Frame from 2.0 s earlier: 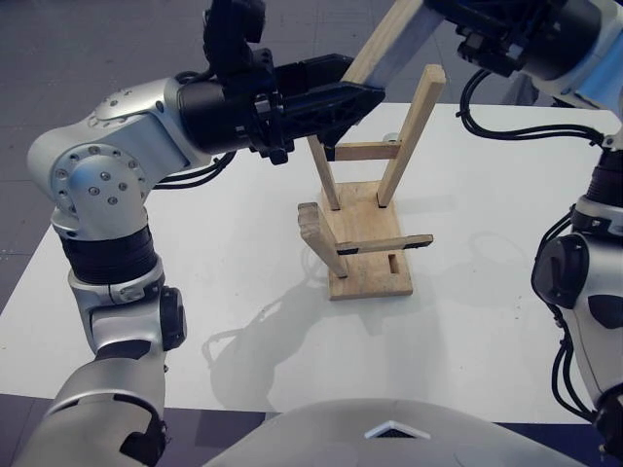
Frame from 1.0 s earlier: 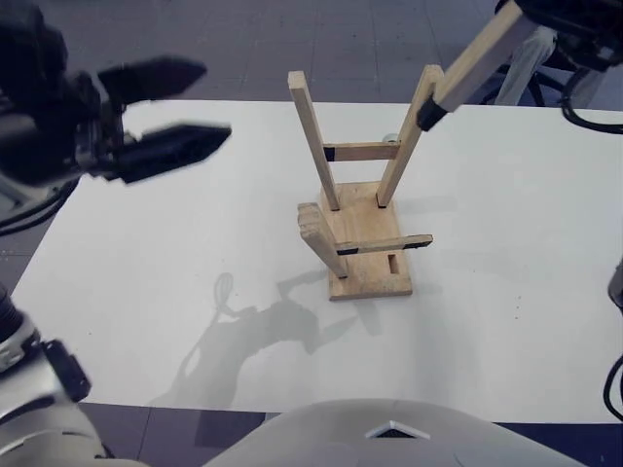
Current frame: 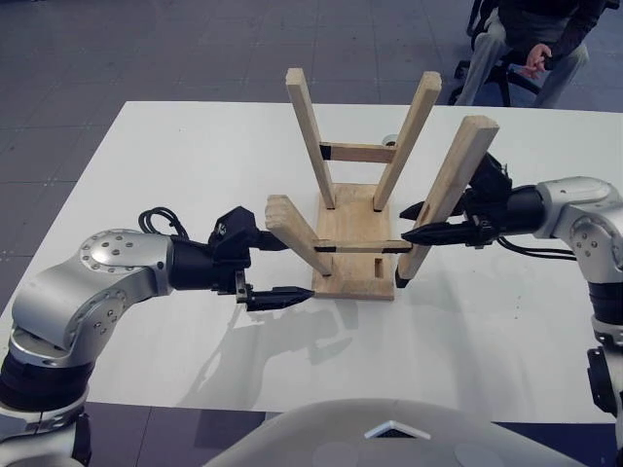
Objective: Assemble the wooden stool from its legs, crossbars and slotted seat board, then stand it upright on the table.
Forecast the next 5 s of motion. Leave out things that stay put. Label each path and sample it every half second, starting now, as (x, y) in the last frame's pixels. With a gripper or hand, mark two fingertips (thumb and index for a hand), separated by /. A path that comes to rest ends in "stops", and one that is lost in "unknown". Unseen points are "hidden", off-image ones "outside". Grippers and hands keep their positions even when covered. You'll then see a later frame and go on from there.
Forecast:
wooden stool leg: (446, 197) (462, 210) (478, 222) (494, 234) (458, 255) (463, 227) (444, 235) (439, 239) (430, 240) (423, 235) (417, 229)
wooden stool frame: (349, 201) (347, 202) (345, 202) (343, 202) (343, 202) (343, 202) (343, 202) (343, 202) (338, 201) (336, 199) (335, 197)
left gripper: (314, 293)/(298, 243) (308, 287)/(293, 240) (302, 282)/(288, 237) (296, 276)/(283, 234) (294, 271)/(278, 231) (296, 273)/(280, 232) (298, 273)/(281, 232) (299, 273)/(282, 232) (300, 274)/(284, 232) (312, 253)/(293, 204) (325, 227)/(304, 168)
right gripper: (401, 236)/(399, 216) (415, 241)/(416, 220) (430, 245)/(433, 223) (444, 250)/(450, 227) (406, 278)/(408, 252) (404, 254)/(407, 225) (393, 259)/(396, 232) (389, 262)/(392, 235) (381, 263)/(384, 236) (377, 261)/(378, 233) (373, 257)/(375, 229)
hand on the left: (548, 54)/(540, 69) (547, 57)/(540, 71) (547, 59)/(539, 74) (546, 61)/(538, 76) (549, 56)/(542, 72) (549, 56)/(542, 72) (550, 56)/(543, 72) (550, 56)/(543, 72) (502, 39)/(493, 53) (487, 39)/(476, 50) (483, 45)/(472, 54)

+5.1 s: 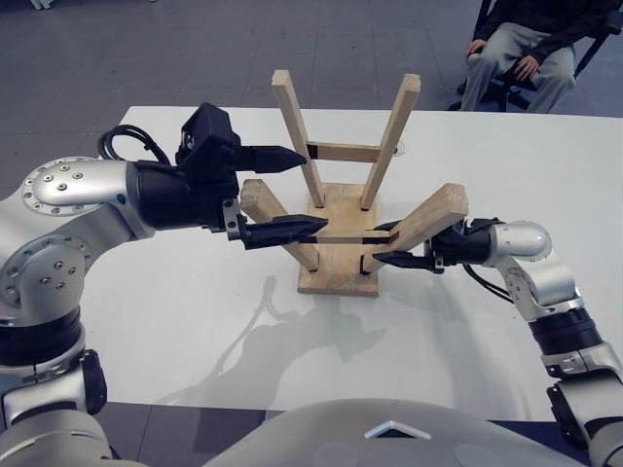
wooden stool leg: (416, 228) (421, 219) (416, 221) (421, 213) (424, 207) (415, 204) (413, 197) stops
wooden stool frame: (335, 197) (341, 192) (337, 192) (344, 184) (349, 177) (341, 179) (341, 175) stops
left gripper: (328, 222)/(307, 161) (330, 223)/(309, 163) (331, 220)/(309, 161) (342, 206)/(327, 144) (353, 201)/(347, 131) (354, 219)/(360, 147) (366, 207)/(389, 148) (366, 214)/(380, 172) (364, 216)/(369, 190) (362, 212)/(365, 193) (360, 209)/(363, 191)
right gripper: (372, 256)/(374, 229) (377, 247)/(378, 222) (373, 249)/(375, 223) (377, 240)/(381, 215) (380, 234)/(387, 209) (373, 233)/(379, 206) (372, 226)/(378, 199) stops
hand on the right: (519, 63)/(515, 75) (521, 61)/(517, 73) (518, 61)/(514, 73) (521, 61)/(517, 73) (522, 58)/(518, 70) (520, 58)/(516, 70) (519, 57)/(515, 68) (519, 56)/(515, 68) (519, 56)/(515, 68) (519, 56)/(515, 68) (508, 57)/(506, 69)

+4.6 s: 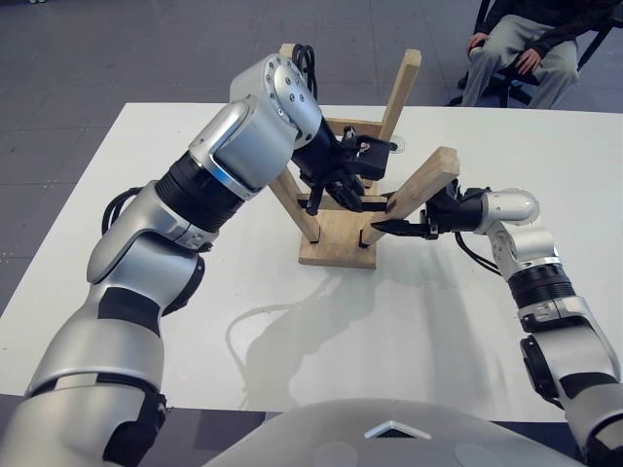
wooden stool leg: (411, 197) (409, 195) (406, 193) (400, 191) (396, 191) (395, 193) (396, 193) (415, 195) (419, 203) (423, 211) (437, 206)
wooden stool frame: (341, 174) (339, 173) (337, 171) (336, 171) (335, 174) (334, 175) (335, 175) (350, 178) (354, 182) (360, 184) (369, 182)
left gripper: (361, 211)/(365, 193) (360, 209)/(363, 191) (358, 207)/(361, 190) (357, 207)/(360, 190) (368, 208)/(371, 192) (390, 121)/(393, 77) (197, 44)/(156, 35) (270, 173)/(242, 168) (305, 214)/(283, 208) (309, 216)/(287, 209) (318, 214)/(296, 208)
right gripper: (370, 225)/(376, 197) (368, 223)/(374, 196) (367, 222)/(372, 195) (363, 221)/(368, 194) (360, 224)/(366, 196) (359, 225)/(366, 197) (360, 226)/(367, 197) (377, 227)/(381, 201) (380, 234)/(383, 208) (377, 255)/(379, 229) (386, 256)/(393, 212)
hand on the left: (483, 40)/(470, 50) outside outside outside outside outside outside outside (448, 5)/(440, 17) (496, 17)/(488, 27) outside
hand on the right: (519, 56)/(515, 68) (505, 57)/(504, 69) (482, 52)/(483, 64) (434, 29)/(434, 39) (373, 10)/(374, 20) outside outside (422, 1)/(425, 5) (475, 11)/(476, 21) (538, 32)/(536, 43) (560, 55)/(559, 67)

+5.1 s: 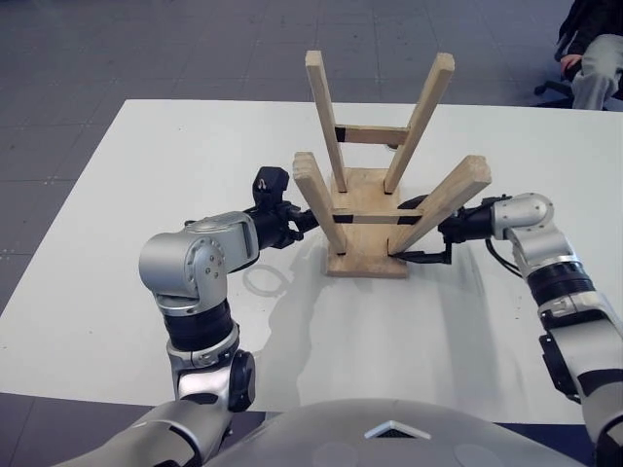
wooden stool leg: (440, 204) (443, 199) (445, 195) (444, 200) (443, 204) (448, 196) (446, 196) (443, 196) (444, 190) (400, 162) (387, 158)
wooden stool frame: (371, 182) (372, 180) (373, 178) (373, 178) (374, 177) (389, 168) (389, 166) (386, 168) (384, 165) (329, 157) (315, 156)
left gripper: (320, 214)/(298, 208) (310, 212)/(284, 210) (302, 212)/(273, 212) (300, 214)/(272, 214) (299, 216)/(271, 216) (256, 124)/(217, 130) (322, 42)/(280, 50) outside (362, 58)/(324, 59) outside outside
right gripper: (388, 255)/(397, 207) (444, 192)/(471, 154) (481, 137)/(523, 109) (445, 118)/(485, 102) (408, 98)/(447, 94) (454, 95)/(492, 97) (445, 169)/(477, 165) (419, 219)/(448, 206) (417, 219)/(447, 205) (301, 201)/(329, 169) (317, 184)/(338, 147)

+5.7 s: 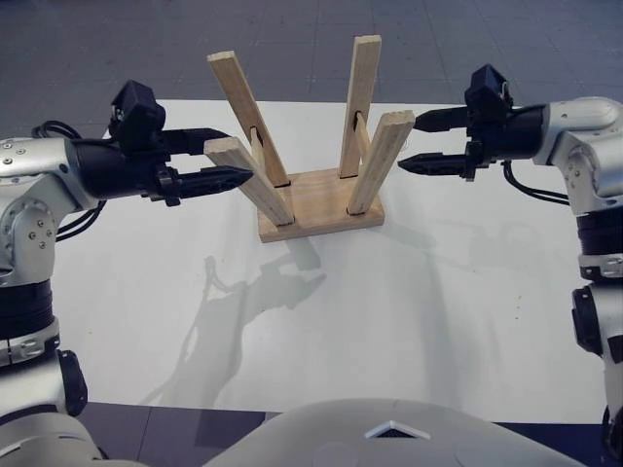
wooden stool leg: (382, 162) (393, 179) (407, 202) (424, 230) (424, 255) (410, 269) (402, 262) (393, 255) (390, 252) (395, 239) (403, 214)
wooden stool frame: (315, 156) (326, 170) (340, 188) (353, 211) (348, 253) (335, 294) (331, 293) (328, 291) (327, 290) (333, 276) (342, 255)
left gripper: (253, 174)/(232, 137) (265, 170)/(255, 144) (284, 187)/(280, 166) (303, 226)/(300, 202) (295, 223)/(297, 208) (277, 220)/(281, 214) (267, 283)/(267, 259) (257, 345)/(253, 304) (268, 372)/(262, 325) (279, 354)/(272, 317) (288, 325)/(279, 306)
right gripper: (397, 163)/(406, 124) (395, 177)/(404, 148) (400, 201)/(410, 177) (417, 232)/(425, 208) (423, 236)/(429, 227) (425, 239)/(427, 247) (442, 287)/(437, 274) (459, 335)/(448, 302) (437, 377)/(424, 326) (405, 366)/(400, 321) (407, 324)/(408, 303)

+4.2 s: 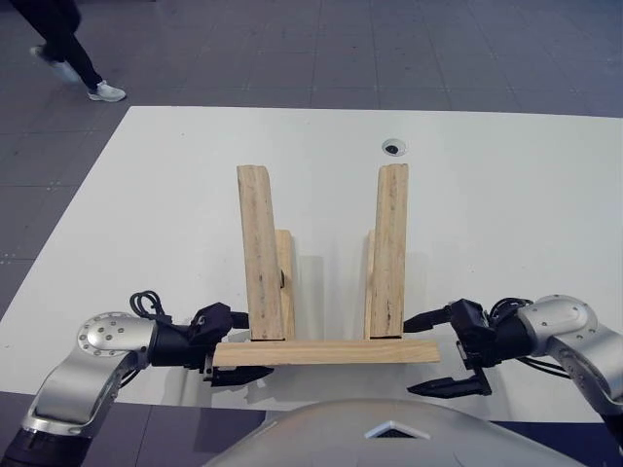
wooden stool leg: (390, 251) (397, 230) (408, 200) (420, 167) hidden hidden (377, 162) (389, 155) (379, 154) (366, 153) (364, 153)
wooden stool frame: (328, 289) (336, 267) (346, 246) (353, 225) (345, 196) (333, 189) (335, 174) (347, 166) (333, 164) (317, 163) (311, 163)
left gripper: (274, 370)/(267, 322) (283, 343)/(276, 314) (288, 308)/(279, 295) (290, 259)/(277, 260) (289, 161)/(270, 185) (273, 155)/(256, 183) (285, 162)/(269, 181) (295, 140)/(282, 165) (264, 132)/(256, 160) (220, 148)/(217, 163) (182, 149)/(183, 155)
right gripper: (407, 389)/(397, 329) (403, 351)/(401, 316) (418, 301)/(417, 288) (442, 237)/(437, 244) (445, 124)/(432, 163) (453, 140)/(436, 180) (458, 151)/(444, 184) (458, 150)/(442, 184) (453, 156)/(440, 186) (452, 161)/(443, 187) (455, 161)/(446, 185)

